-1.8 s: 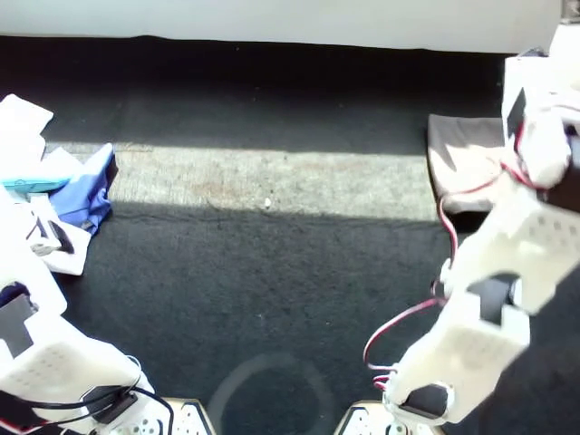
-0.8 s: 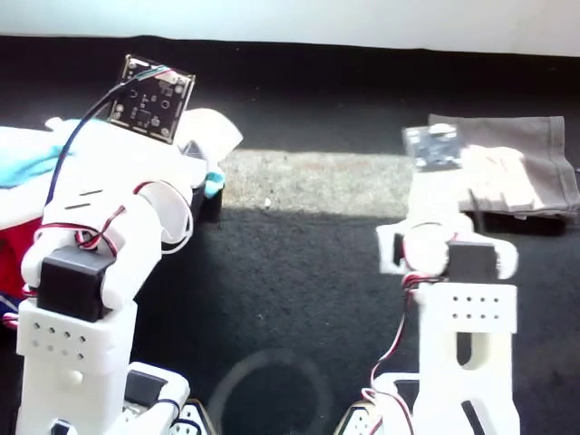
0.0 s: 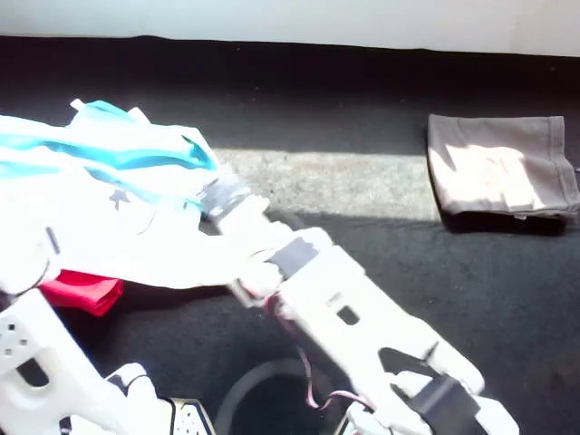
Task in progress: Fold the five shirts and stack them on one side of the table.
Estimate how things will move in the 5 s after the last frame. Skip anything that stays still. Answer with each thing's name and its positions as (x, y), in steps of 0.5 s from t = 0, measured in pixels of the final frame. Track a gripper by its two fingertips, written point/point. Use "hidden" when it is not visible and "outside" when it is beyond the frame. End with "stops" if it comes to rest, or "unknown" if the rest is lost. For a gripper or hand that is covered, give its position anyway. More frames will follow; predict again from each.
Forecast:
white printed T-shirt: (122, 225) (171, 220) (219, 215) (267, 210) (285, 215) (304, 219) (304, 219) (304, 219) (304, 219) (304, 221) (305, 225)
turquoise shirt: (101, 151) (100, 150) (99, 148) (98, 146) (98, 146) (98, 146) (98, 146) (98, 147) (81, 157) (55, 174) (50, 175)
red shirt: (56, 258) (55, 252) (54, 246) (53, 240) (48, 236) (43, 232) (43, 233) (42, 235) (37, 245) (29, 261) (28, 267)
left gripper: (45, 201)/(27, 201) (60, 223)/(41, 224) (75, 245)/(54, 247) (91, 267)/(68, 270) (53, 267)/(35, 271) (16, 267)/(2, 272) (63, 233)/(51, 237) (110, 198)/(100, 201) (83, 197)/(78, 201) (30, 231)/(22, 235) (104, 244)/(78, 244)
right gripper: (207, 225)/(231, 204) (286, 197)/(305, 183) (365, 169)/(379, 163) (444, 140)/(452, 142) (464, 149)/(473, 151) (485, 158)/(493, 160) (485, 160)/(493, 162) (485, 163)/(493, 165) (478, 163)/(486, 165) (464, 161)/(477, 164) (458, 163)/(484, 169)

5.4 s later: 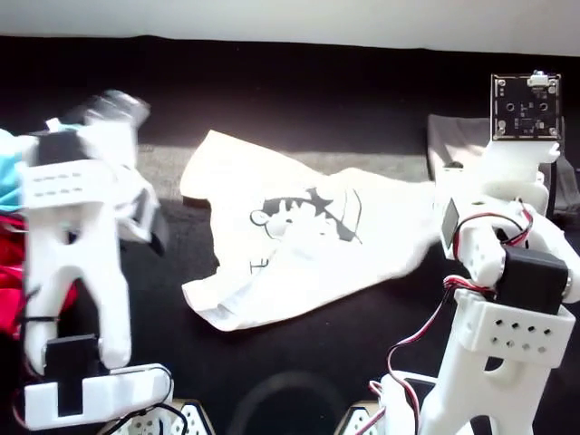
white printed T-shirt: (305, 228) (306, 230) (307, 232) (308, 234) (308, 234) (304, 235) (300, 237) (296, 239) (290, 233) (282, 189) (287, 167)
left gripper: (163, 254)/(122, 250) (175, 264)/(139, 259) (186, 274)/(157, 267) (198, 285)/(170, 275) (193, 299)/(185, 294) (158, 284)/(150, 279) (143, 285)/(136, 281) (129, 287)/(121, 282) (111, 270)/(103, 266) (89, 173)/(82, 172) (83, 135)/(75, 134)
right gripper: (453, 165)/(489, 172) (427, 179)/(462, 181) (401, 193)/(434, 190) (381, 206)/(412, 198) (391, 208)/(422, 203) (367, 186)/(397, 179) (327, 178)/(348, 172) (286, 170)/(300, 165) (264, 150)/(271, 147) (343, 65)/(352, 62) (383, 39)/(397, 38)

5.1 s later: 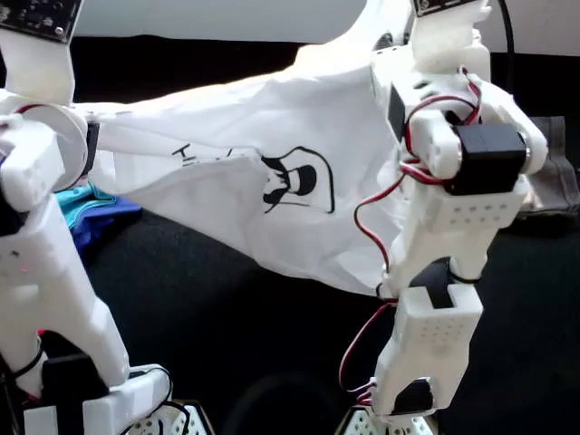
white printed T-shirt: (288, 163) (290, 139) (301, 145) (293, 144) (285, 142) (290, 157) (324, 183) (308, 201) (293, 207) (288, 208) (287, 215)
left gripper: (82, 127)/(73, 127) (92, 129)/(84, 129) (111, 154)/(102, 152) (84, 126)/(76, 126) (57, 99)/(49, 100) (18, 118)/(9, 120) (24, 163)/(14, 167) (65, 176)/(56, 176) (109, 162)/(101, 160) (133, 148)/(125, 146) (138, 157)/(131, 154)
right gripper: (391, 34)/(406, 33) (440, 0)/(453, 0) (429, 18)/(447, 21) (448, 9)/(466, 10) (467, 0)/(485, 0) (518, 0)/(536, 2) (547, 75)/(574, 98) (479, 35)/(499, 43) (429, 38)/(441, 39) (402, 66)/(410, 66) (392, 93)/(400, 93)

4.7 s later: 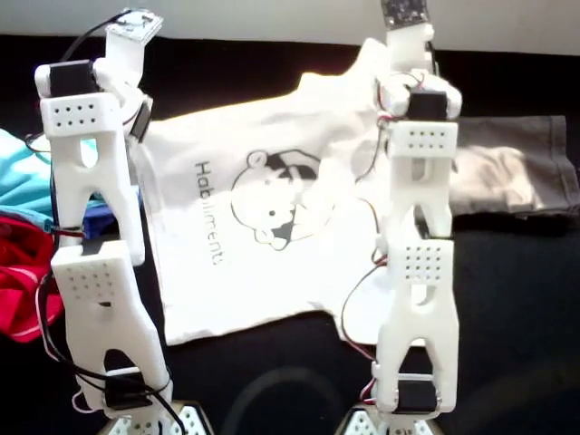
white printed T-shirt: (287, 208) (287, 219) (297, 230) (304, 244) (305, 257) (305, 260) (305, 262) (303, 262) (302, 263) (298, 249) (294, 227)
left gripper: (136, 148)/(129, 145) (140, 163)/(132, 160) (144, 222)/(136, 218) (147, 273)/(139, 269) (151, 303)/(143, 298) (158, 320)/(148, 313) (164, 327)/(156, 314) (170, 296)/(174, 262) (176, 266)/(192, 210) (171, 239)/(201, 177) (168, 206)/(176, 172)
right gripper: (393, 77)/(401, 77) (391, 103)/(400, 103) (411, 100)/(420, 100) (421, 141)/(430, 141) (416, 220)/(428, 220) (413, 259)/(431, 260) (408, 286)/(432, 285) (397, 264)/(424, 257) (385, 242)/(417, 228) (384, 212)/(406, 197) (395, 175)/(408, 169)

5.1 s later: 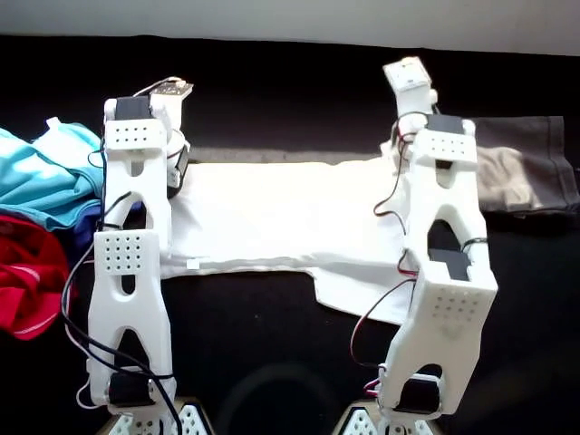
left gripper: (168, 199)/(170, 172) (160, 235)/(154, 217) (154, 264)/(140, 255) (148, 257)/(140, 249) (161, 278)/(148, 270) (163, 275)/(152, 272) (159, 270)/(149, 267) stops
right gripper: (398, 168)/(409, 163) (398, 177)/(410, 172) (400, 182)/(415, 178) (427, 170)/(448, 167) (415, 170)/(437, 166) (368, 238)/(388, 232) (367, 246)/(389, 237) (364, 260)/(385, 250) (365, 284)/(380, 277) (369, 302)/(379, 296) (357, 308)/(368, 301)

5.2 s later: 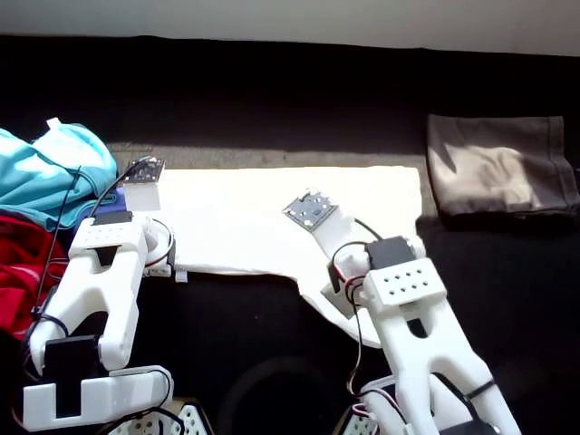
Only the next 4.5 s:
left gripper: (157, 267)/(148, 265) (157, 267)/(148, 265) (157, 267)/(148, 265) (136, 225)/(125, 224) (149, 206)/(139, 203) (151, 200)/(143, 197) stops
right gripper: (353, 310)/(363, 303) (374, 251)/(385, 244) (396, 191)/(407, 186) (412, 169)/(426, 165) (403, 182)/(419, 176) (382, 251)/(399, 242) (388, 293)/(402, 287) (409, 303)/(420, 296) (381, 308)/(401, 295) (372, 330)/(397, 311)

